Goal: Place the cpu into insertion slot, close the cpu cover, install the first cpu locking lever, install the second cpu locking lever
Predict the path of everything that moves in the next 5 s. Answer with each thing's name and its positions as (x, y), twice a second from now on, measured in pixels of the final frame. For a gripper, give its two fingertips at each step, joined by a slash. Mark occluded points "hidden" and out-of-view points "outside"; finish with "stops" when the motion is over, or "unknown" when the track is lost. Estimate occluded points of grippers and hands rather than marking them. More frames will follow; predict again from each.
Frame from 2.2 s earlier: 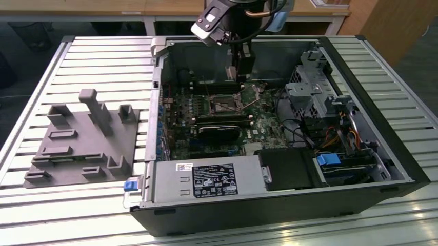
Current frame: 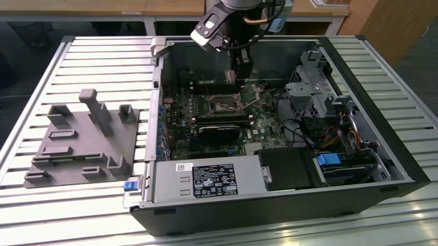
silver CPU chip: (234, 76) (234, 77) (233, 77) (232, 78) (232, 79) (232, 79) (231, 81) (230, 82) stops
gripper: (239, 92)/(235, 79) (238, 93)/(235, 79) (238, 93)/(234, 80) (237, 94)/(234, 80) (236, 94)/(233, 81) (236, 95)/(233, 82) (236, 96)/(232, 83) (235, 98)/(232, 84) stops

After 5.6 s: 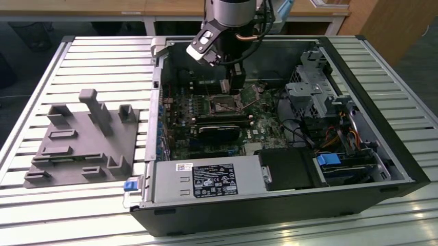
silver CPU chip: (229, 85) (229, 86) (228, 87) (228, 88) (228, 89) (227, 90) (227, 92) (226, 93) (225, 95) stops
gripper: (234, 100)/(230, 87) (233, 101)/(230, 88) (232, 103)/(230, 90) (232, 104)/(229, 91) (232, 104)/(229, 91) (231, 105)/(229, 92) (231, 106)/(228, 93) (229, 107)/(226, 95) (228, 109)/(225, 96) stops

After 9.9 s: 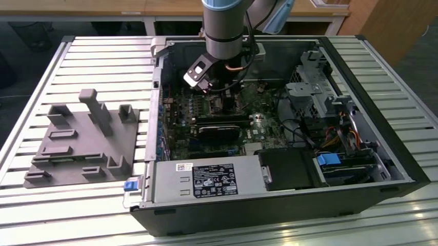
gripper: (227, 116)/(224, 102) (227, 116)/(224, 101) (227, 114)/(224, 100) (227, 112)/(224, 98) (226, 110)/(224, 100) (226, 108)/(226, 103) (226, 106)/(226, 105) stops

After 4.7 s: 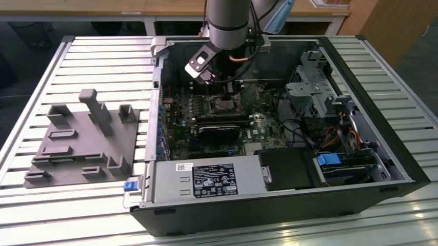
gripper: (226, 104)/(226, 104) (226, 104)/(226, 103) (227, 103)/(226, 102) (227, 101)/(227, 101) (227, 99)/(227, 99) (228, 94)/(228, 94) (228, 90)/(228, 90) (228, 91)/(228, 91) (228, 92)/(228, 92) (230, 92)/(230, 92) (232, 92)/(232, 92)

